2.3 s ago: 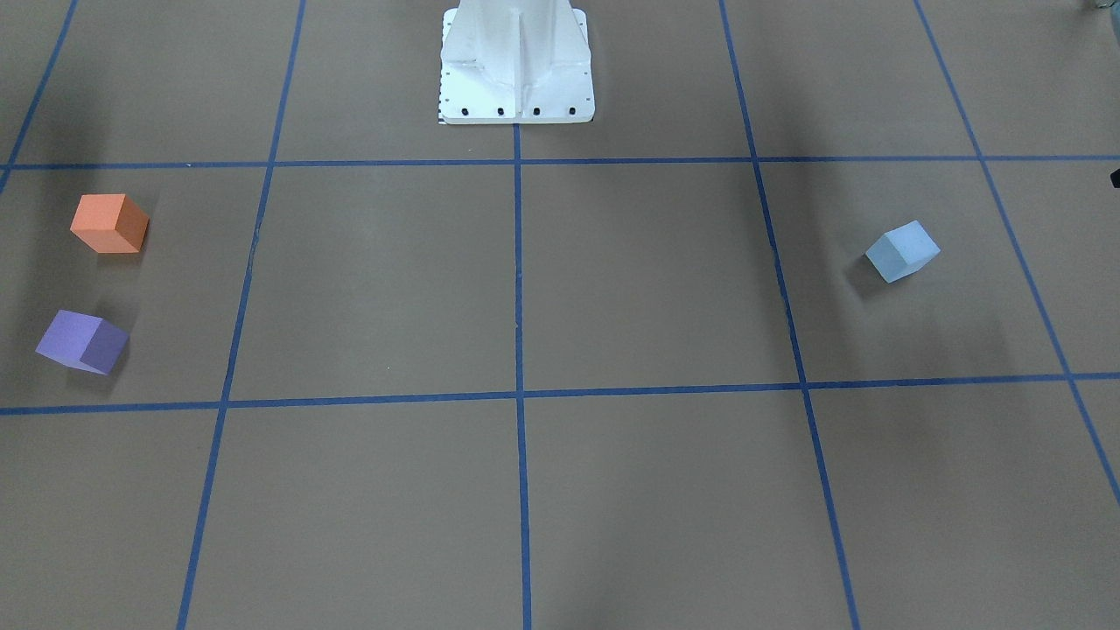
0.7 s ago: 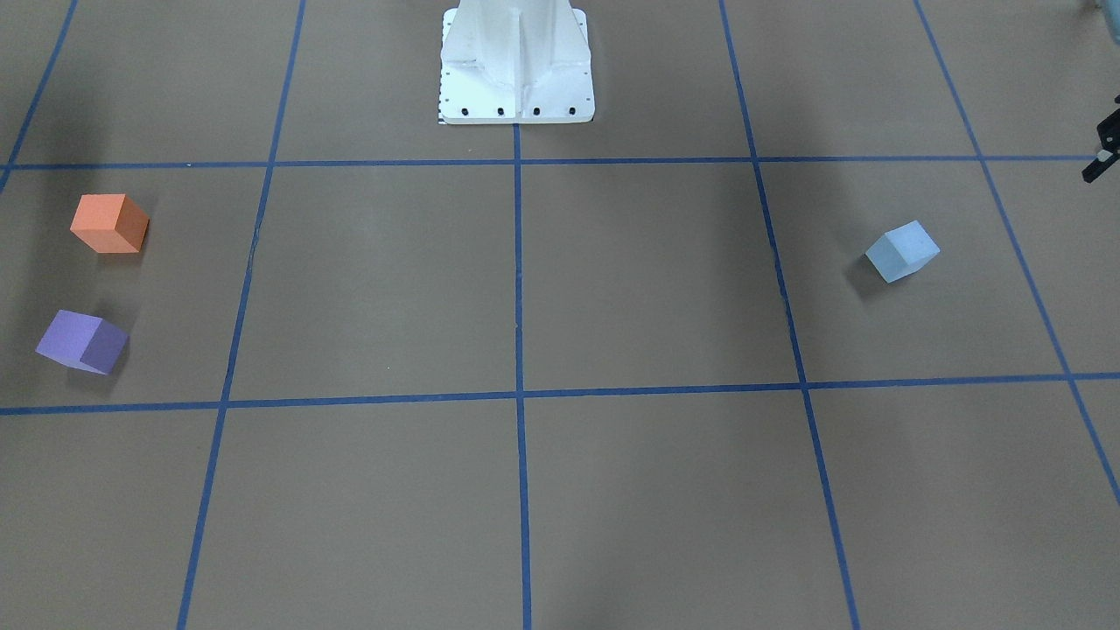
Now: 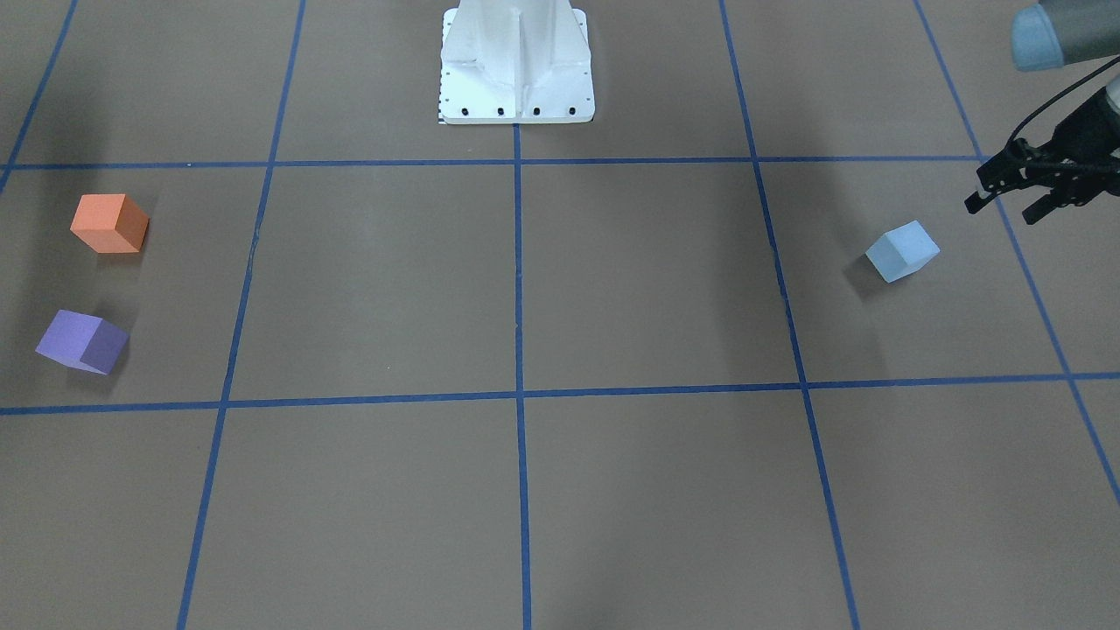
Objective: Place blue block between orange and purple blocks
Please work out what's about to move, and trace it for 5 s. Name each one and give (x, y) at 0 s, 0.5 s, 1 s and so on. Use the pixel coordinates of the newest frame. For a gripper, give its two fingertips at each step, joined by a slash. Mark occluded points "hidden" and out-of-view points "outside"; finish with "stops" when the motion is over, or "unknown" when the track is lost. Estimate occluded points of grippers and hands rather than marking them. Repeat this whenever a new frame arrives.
light blue block: (903, 252) (903, 252) (903, 252) (903, 252) (902, 251) (897, 245) (891, 238) (843, 245) (718, 248) (613, 262) (549, 287)
robot's left gripper: (1024, 222)/(968, 211) (955, 233)/(903, 239) (943, 227)/(892, 240) (937, 230)/(886, 243) (918, 249)/(867, 261) (907, 260)/(860, 270) (900, 245)/(862, 247) (864, 250)/(825, 246) (738, 262)/(695, 257) (588, 272)/(547, 271) (539, 305)/(500, 304)

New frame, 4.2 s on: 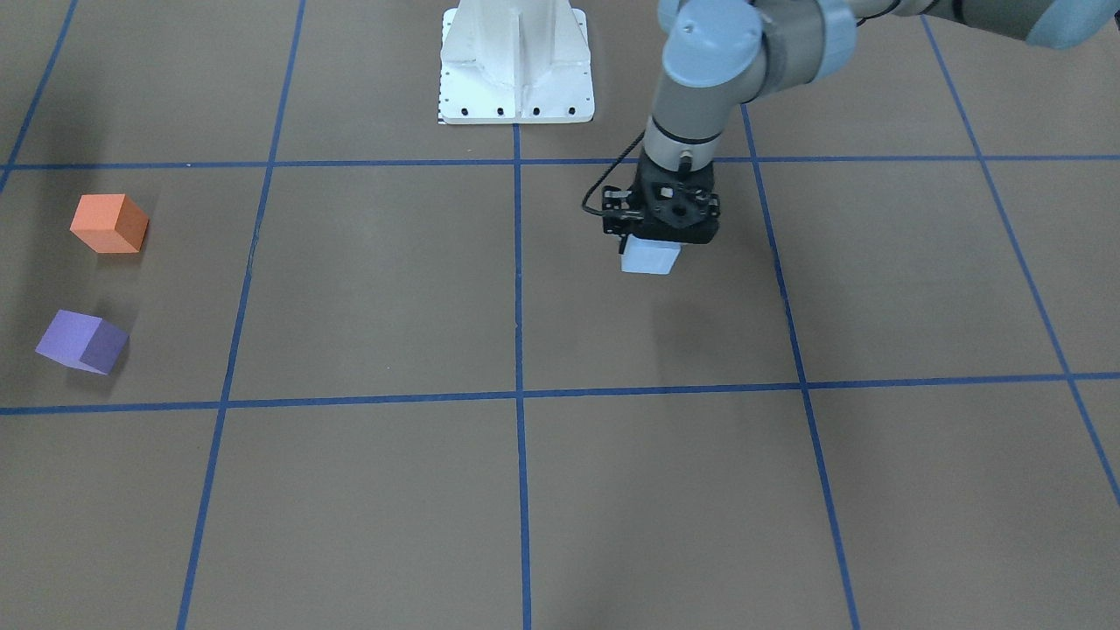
light blue block: (651, 247) (586, 273) (521, 298) (515, 301) (515, 301) (515, 301) (515, 301) (515, 301) (515, 301) (512, 303) (498, 311)
robot's left gripper: (671, 256)/(628, 252) (553, 292)/(513, 291) (538, 303)/(487, 301) (578, 301)/(509, 295) (787, 297)/(709, 277) (1048, 284)/(962, 264) outside/(1118, 238) outside stops
robot's right gripper: outside outside outside outside (3, 210)/outside (258, 223)/(183, 257) (440, 227)/(366, 249) (538, 261)/(468, 273) (554, 296)/(489, 304) (541, 298)/(479, 306) (541, 295)/(488, 302)

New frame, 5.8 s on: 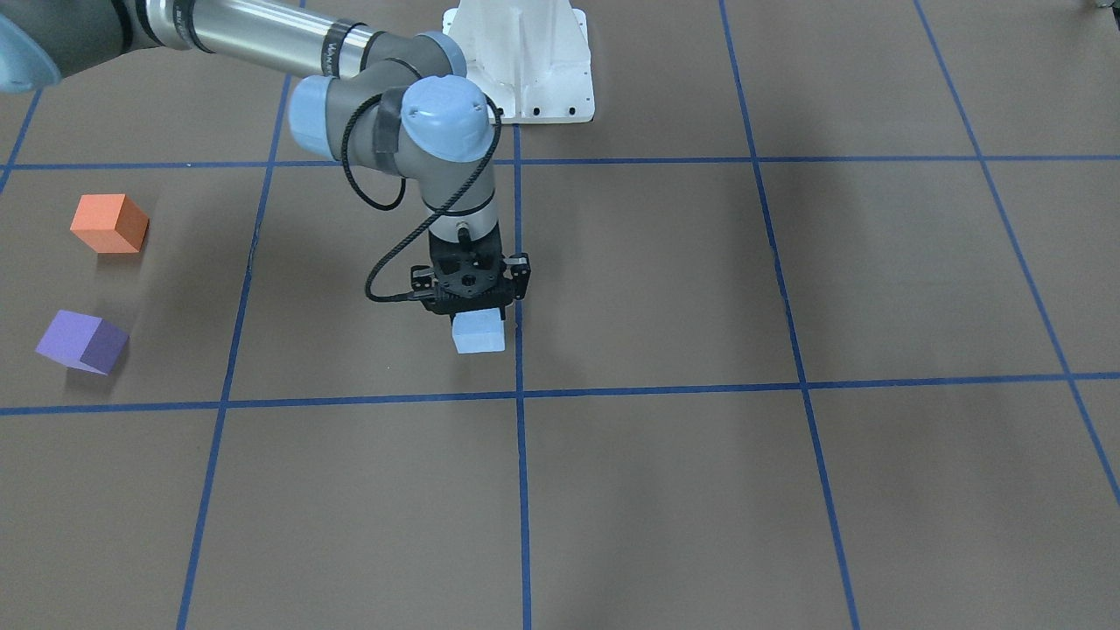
light blue block: (478, 324) (323, 304) (190, 288) (124, 283) (69, 278) (83, 273) (95, 275) stops
robot's right gripper: (502, 318)/(460, 324) (349, 296)/(300, 304) (203, 280)/(152, 287) (108, 264)/(62, 269) (89, 274)/(47, 278) (105, 271)/(63, 275) (123, 267)/(56, 275) (72, 262)/(1, 274) outside outside outside

